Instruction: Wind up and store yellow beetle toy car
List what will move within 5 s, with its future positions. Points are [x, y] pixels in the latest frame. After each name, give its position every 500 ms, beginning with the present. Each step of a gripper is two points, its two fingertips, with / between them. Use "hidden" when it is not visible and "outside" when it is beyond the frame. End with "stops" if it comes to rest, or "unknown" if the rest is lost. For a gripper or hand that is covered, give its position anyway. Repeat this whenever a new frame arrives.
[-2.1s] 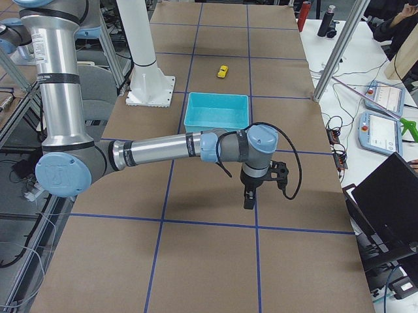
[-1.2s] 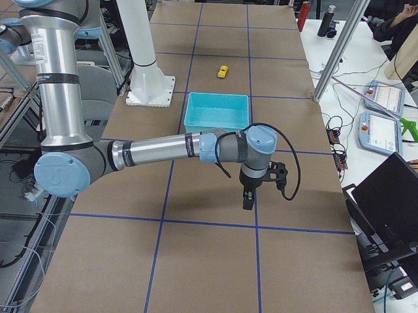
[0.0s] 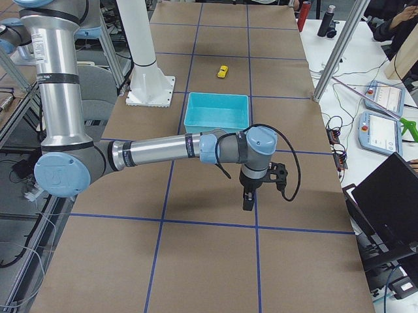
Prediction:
robot's left gripper: [236, 4]/[232, 8] [242, 21]/[235, 25] [243, 40]/[232, 45] [232, 56]/[219, 60] [229, 62]/[216, 63] [229, 69]/[216, 69] [227, 75]/[214, 74] [226, 76]/[214, 74] [227, 77]/[215, 75] [226, 78]/[216, 77] [225, 78]/[218, 77]

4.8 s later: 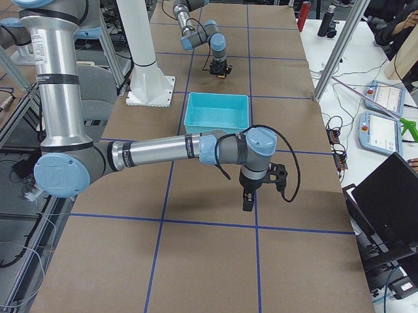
yellow beetle toy car: [222, 72] [228, 66] [233, 60] [237, 55] [241, 51] [242, 53] [241, 54] [241, 55] stops
robot's left gripper: [224, 78]/[218, 77] [229, 73]/[222, 73] [239, 61]/[232, 61] [242, 58]/[235, 58] [242, 58]/[235, 57] [243, 60]/[236, 60] [243, 60]/[236, 60] [242, 62]/[235, 61] stops

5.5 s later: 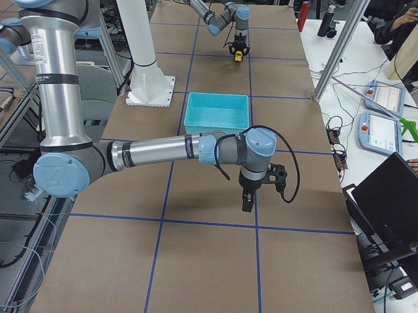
yellow beetle toy car: [238, 57] [238, 56] [238, 54] [237, 53] [237, 52] [236, 51] [236, 50] [235, 50] [235, 50] [232, 65] [228, 85]
robot's left gripper: [240, 63]/[233, 62] [239, 62]/[232, 62] [239, 61]/[232, 60] [238, 59]/[232, 59] [238, 58]/[232, 58] [238, 57]/[231, 57] [237, 57]/[230, 56] [236, 56]/[230, 56] [237, 56]/[230, 56] [239, 55]/[228, 54] [240, 54]/[228, 54]

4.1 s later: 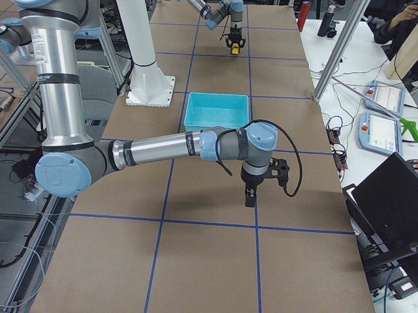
yellow beetle toy car: [235, 50] [231, 70] [227, 90] [225, 95] stops
robot's left gripper: [237, 56]/[230, 56] [240, 54]/[228, 54] [241, 53]/[229, 53] [245, 45]/[234, 46] [247, 28]/[239, 31] [246, 17]/[241, 21] [240, 8]/[237, 12] outside/[235, 2] outside/[233, 1] stops
robot's right gripper: [248, 184]/[248, 205] [247, 185]/[247, 207] [247, 185]/[246, 207] [247, 186]/[246, 207] [247, 186]/[246, 208] [247, 186]/[246, 208] [248, 185]/[247, 206] [249, 183]/[249, 205] [246, 187]/[246, 209] [242, 192]/[240, 214] [242, 193]/[240, 215]

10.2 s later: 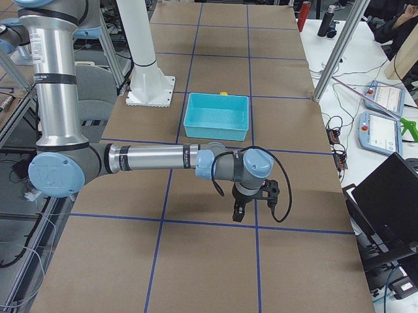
yellow beetle toy car: [223, 98] [223, 98] [223, 98] [223, 98] [223, 98] [223, 98] [223, 98] [223, 98] [223, 98] [224, 92] [226, 81]
robot's right gripper: [239, 194]/[237, 215] [260, 166]/[261, 186] [263, 110]/[268, 126] [245, 70]/[255, 81] [225, 69]/[240, 73] [224, 82]/[238, 84] [217, 89]/[231, 90] [215, 92]/[230, 94] [217, 95]/[231, 96] [217, 97]/[231, 98] [220, 91]/[227, 92]

